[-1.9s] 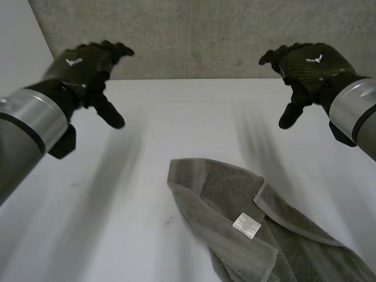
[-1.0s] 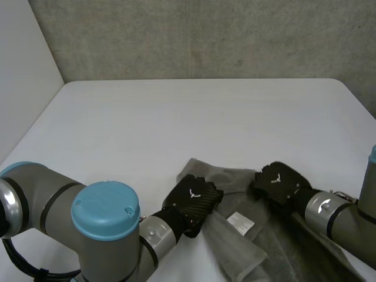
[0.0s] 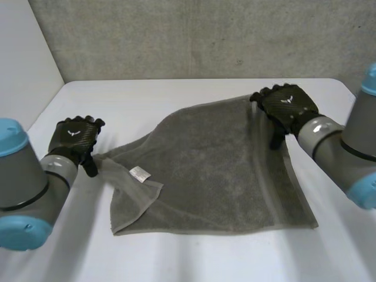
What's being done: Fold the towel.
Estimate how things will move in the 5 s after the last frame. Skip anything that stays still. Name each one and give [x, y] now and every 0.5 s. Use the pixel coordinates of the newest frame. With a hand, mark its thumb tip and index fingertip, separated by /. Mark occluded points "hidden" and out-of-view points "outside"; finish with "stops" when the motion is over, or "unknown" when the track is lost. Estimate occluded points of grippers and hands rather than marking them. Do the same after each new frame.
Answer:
gray towel: [214, 175] [206, 181] [203, 183] [203, 183] [196, 178] [190, 172] [184, 172] [183, 171] [183, 170] [181, 126] [176, 95]
left robot hand: [93, 173]/[103, 123] [108, 198]/[125, 144] [124, 216]/[145, 161] [134, 222]/[156, 170] [132, 219]/[154, 168] [116, 202]/[130, 160] [88, 200]/[99, 148] [100, 219]/[124, 167] [106, 217]/[129, 179] [92, 137]/[105, 114] [84, 85]/[90, 67]
right robot hand: [274, 146]/[252, 99] [310, 175]/[290, 130] [309, 213]/[286, 167] [291, 235]/[265, 192] [289, 213]/[271, 183] [289, 195]/[276, 178] [288, 194]/[276, 178] [293, 189]/[281, 172] [295, 188]/[283, 171] [298, 118]/[288, 103] [291, 71]/[282, 58]

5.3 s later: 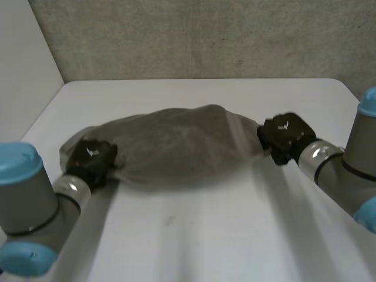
gray towel: [170, 146] [174, 156] [176, 163] [176, 163] [183, 156] [193, 156] [188, 101] [192, 112] [190, 142] [188, 154] [187, 154]
left robot hand: [106, 178]/[115, 157] [98, 197]/[113, 160] [96, 206]/[114, 167] [100, 200]/[116, 182] [87, 167]/[105, 147] [55, 111]/[65, 89] [50, 23]/[59, 16] [92, 109]/[100, 94] [89, 180]/[107, 142] [77, 202]/[101, 155] [68, 200]/[93, 155]
right robot hand: [276, 157]/[264, 145] [292, 170]/[281, 158] [302, 178]/[291, 168] [301, 180]/[291, 170] [307, 165]/[296, 157] [335, 97]/[322, 87] [334, 17]/[322, 15] [305, 104]/[295, 100] [304, 159]/[295, 154] [307, 175]/[298, 170] [306, 178]/[297, 173]

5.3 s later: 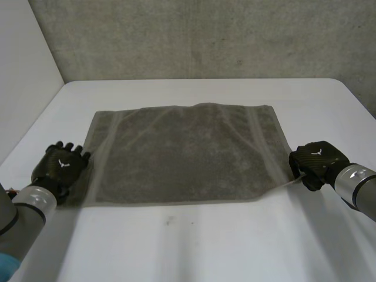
gray towel: [186, 155] [186, 155] [186, 155] [188, 155] [194, 165] [197, 161] [200, 148] [198, 145] [197, 148] [197, 148] [200, 149]
left robot hand: [63, 199]/[88, 156] [70, 215]/[94, 178] [79, 201]/[95, 173] [80, 190]/[93, 168] [78, 196]/[91, 173] [90, 162]/[102, 143] [100, 135]/[109, 118] [104, 133]/[115, 100] [98, 158]/[114, 110] [97, 173]/[112, 120] [100, 173]/[113, 119]
right robot hand: [305, 180]/[297, 175] [305, 182]/[296, 177] [305, 184]/[296, 179] [311, 188]/[301, 182] [330, 191]/[318, 184] [317, 150]/[306, 140] [306, 122]/[298, 109] [300, 113]/[289, 81] [302, 151]/[286, 114] [305, 173]/[289, 150] [315, 161]/[304, 147]

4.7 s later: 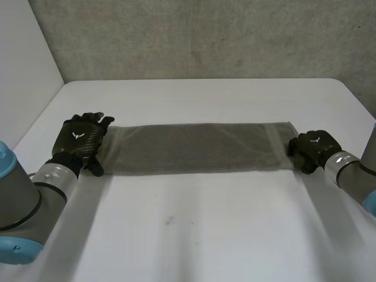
gray towel: [197, 148] [203, 149] [236, 156] [210, 158] [201, 159] [201, 159] [200, 158] [194, 157] [186, 160] [184, 165] [182, 170]
left robot hand: [99, 173]/[112, 119] [100, 173]/[113, 119] [98, 173]/[111, 117] [98, 173]/[111, 117] [115, 166]/[130, 109] [153, 157]/[169, 102] [165, 160]/[177, 113] [134, 159]/[143, 109] [117, 159]/[122, 106] [139, 179]/[140, 129] [161, 199]/[158, 152]
right robot hand: [306, 170]/[290, 153] [321, 155]/[313, 143] [301, 136]/[294, 118] [186, 149]/[164, 118] [212, 177]/[185, 133] [257, 193]/[236, 148] [255, 183]/[239, 149] [223, 167]/[209, 148] [177, 169]/[160, 147] [195, 176]/[179, 145] [212, 183]/[197, 143]

